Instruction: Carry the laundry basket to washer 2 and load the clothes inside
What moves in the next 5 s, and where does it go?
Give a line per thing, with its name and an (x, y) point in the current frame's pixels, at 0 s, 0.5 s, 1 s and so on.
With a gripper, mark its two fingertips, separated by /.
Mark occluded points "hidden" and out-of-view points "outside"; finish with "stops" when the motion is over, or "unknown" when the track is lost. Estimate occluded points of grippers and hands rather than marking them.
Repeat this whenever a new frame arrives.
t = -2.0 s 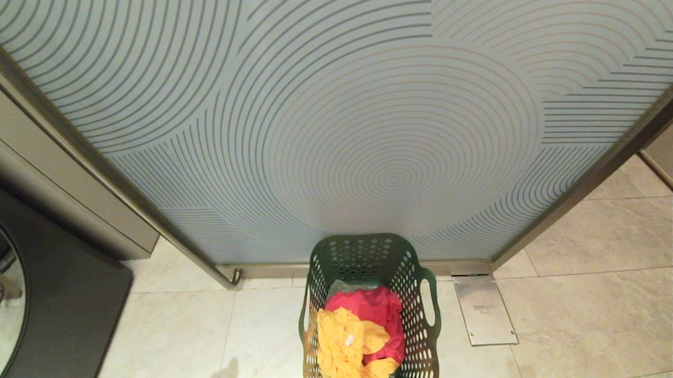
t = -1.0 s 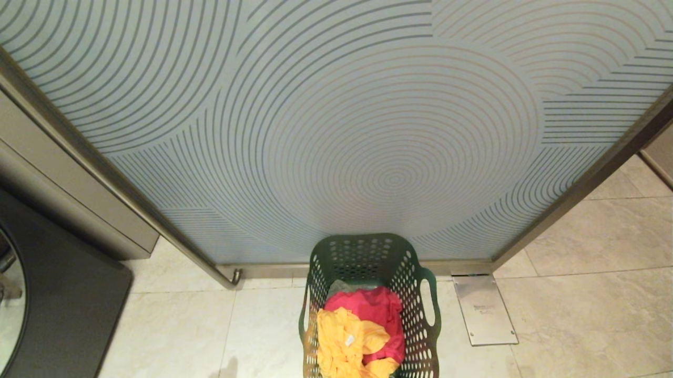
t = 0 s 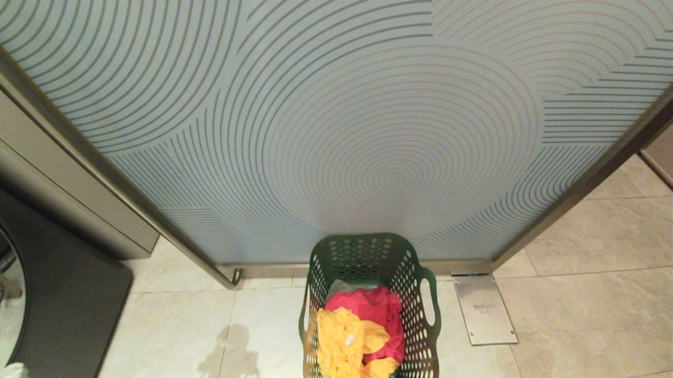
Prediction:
robot's left gripper: (27, 364)/(29, 365) (151, 315)/(174, 324) (210, 300)/(253, 309) (214, 296)/(260, 304) (231, 304)/(276, 312) (235, 305)/(279, 315) (235, 308)/(280, 316) (240, 312)/(286, 320) (269, 326)/(315, 331) (284, 330)/(328, 336) (296, 322)/(337, 327)
robot's right gripper: outside (597, 289)/(621, 295) (515, 266)/(552, 280) (470, 270)/(507, 287) (445, 271)/(482, 288) (426, 270)/(458, 287) (416, 275)/(445, 291) (412, 280)/(441, 295) (410, 276)/(439, 290) (406, 268)/(434, 282) (400, 270)/(428, 284)

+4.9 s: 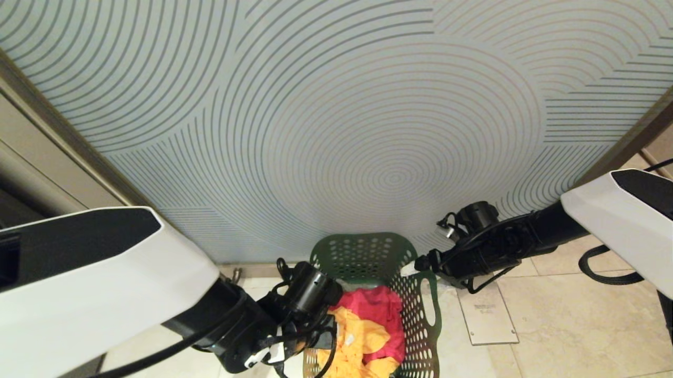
robot's left gripper: (295, 323)/(336, 328) (300, 317)/(339, 321) (302, 319)/(341, 323) (306, 316)/(344, 319) (318, 314)/(355, 315) (323, 320)/(361, 317) (324, 320)/(362, 317) (330, 321)/(368, 317) (334, 325)/(373, 320) (329, 327)/(368, 325) (327, 334)/(366, 335)
robot's right gripper: (401, 270)/(429, 284) (393, 269)/(421, 282) (384, 271)/(412, 283) stops

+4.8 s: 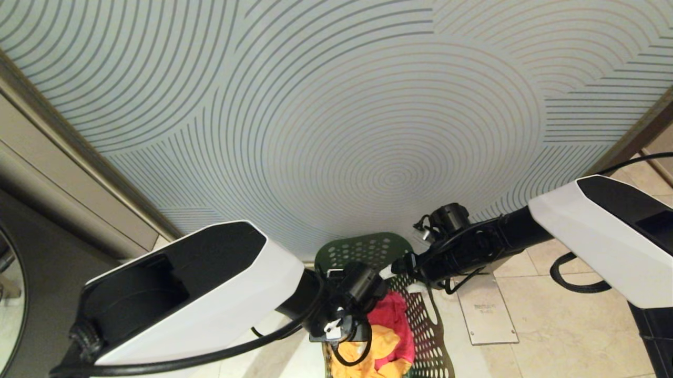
green laundry basket with clothes: (380, 313) (380, 312) (381, 312) (383, 311) (385, 309) (385, 305) stops
robot's left gripper: (326, 331)/(366, 331) (330, 335)/(367, 337) (347, 335)/(351, 336) (353, 332)/(357, 332) (362, 325)/(365, 324) (365, 318)/(369, 317) (363, 314)/(368, 312) (365, 310)/(370, 309) stops
robot's right gripper: (379, 273)/(409, 286) (382, 274)/(407, 285) (394, 280)/(396, 281) (392, 279)/(395, 280) (393, 274)/(395, 275) (389, 270)/(392, 272) (385, 265)/(388, 267) stops

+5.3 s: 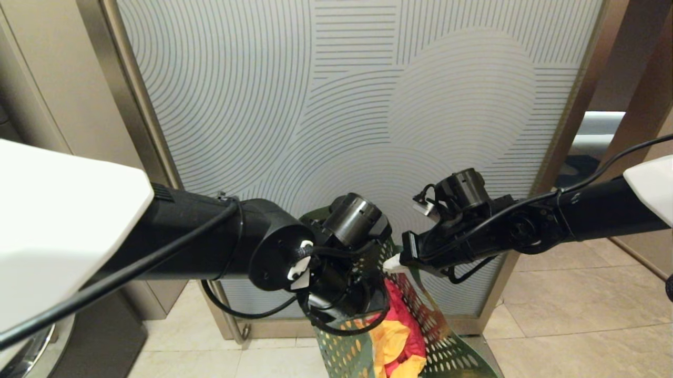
green laundry basket with clothes: (386, 303) (398, 305) (386, 306) (391, 307) (394, 308) (392, 308) (388, 309) (386, 309) (402, 309) (416, 314) (425, 318)
robot's left gripper: (369, 312)/(374, 311) (376, 315)/(381, 314) (377, 314)/(381, 313) (376, 316)/(381, 315) (375, 318)/(380, 317) (376, 321)/(380, 320) (374, 323)/(379, 322) (379, 319)/(383, 318) (387, 314)/(391, 313) (410, 309)/(414, 309) (423, 325)/(427, 325)
robot's right gripper: (382, 263)/(386, 264) (383, 263)/(386, 264) (383, 263)/(386, 264) (381, 264)/(385, 265) (379, 265)/(382, 266) (378, 268)/(381, 269) (378, 270)/(381, 271) (384, 269)/(387, 271) (390, 270)/(393, 271) (418, 279)/(421, 281) (446, 287)/(449, 288)

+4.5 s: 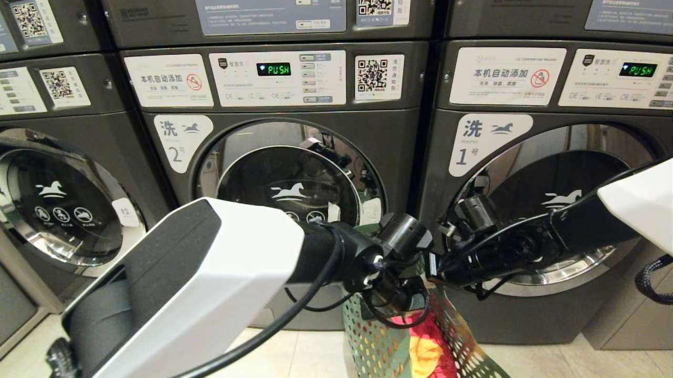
green laundry basket with clothes: (415, 314) (424, 317) (433, 321) (441, 324) (443, 324) (445, 324) (443, 322) stops
robot's left gripper: (408, 309)/(412, 309) (422, 324)/(426, 324) (423, 334)/(427, 335) (428, 338)/(432, 339) (431, 341)/(435, 341) (433, 343)/(437, 344) (432, 345)/(437, 345) (431, 346)/(435, 347) (430, 346)/(434, 346) (422, 350)/(432, 353) (401, 351)/(438, 362)
robot's right gripper: (415, 279)/(418, 280) (445, 286)/(448, 287) (454, 298)/(458, 300) (456, 298)/(459, 300) (458, 299)/(462, 301) (463, 302)/(466, 303) (460, 303)/(463, 304) (459, 306)/(462, 307) stops

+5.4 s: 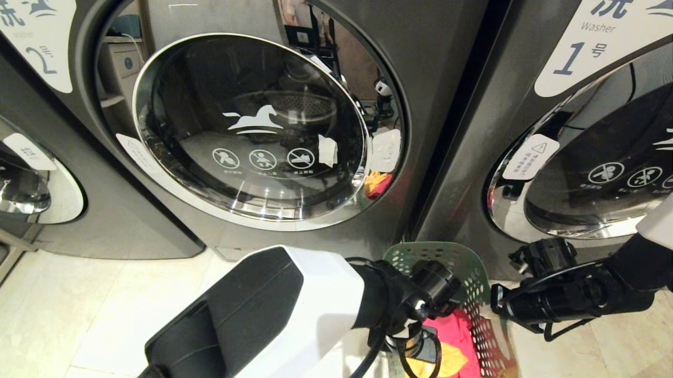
green laundry basket with clothes: (448, 322) (464, 322) (477, 321) (486, 321) (492, 320) (496, 319) stops
robot's left gripper: (388, 343)/(433, 355) (379, 338)/(429, 345) (379, 328)/(432, 333) (378, 328)/(431, 333) (378, 329)/(431, 334) (378, 330)/(431, 335) (378, 330)/(431, 335) (379, 333)/(418, 337) (367, 324)/(369, 324) (218, 286)/(220, 285) outside
robot's right gripper: (481, 309)/(485, 311) (508, 313)/(511, 315) (532, 314)/(535, 315) (548, 315)/(551, 316) (548, 304)/(551, 305) (551, 297)/(555, 298) (544, 298)/(567, 306) (546, 304)/(580, 314) (582, 300)/(584, 300) (611, 305)/(614, 305) (632, 377)/(634, 377)

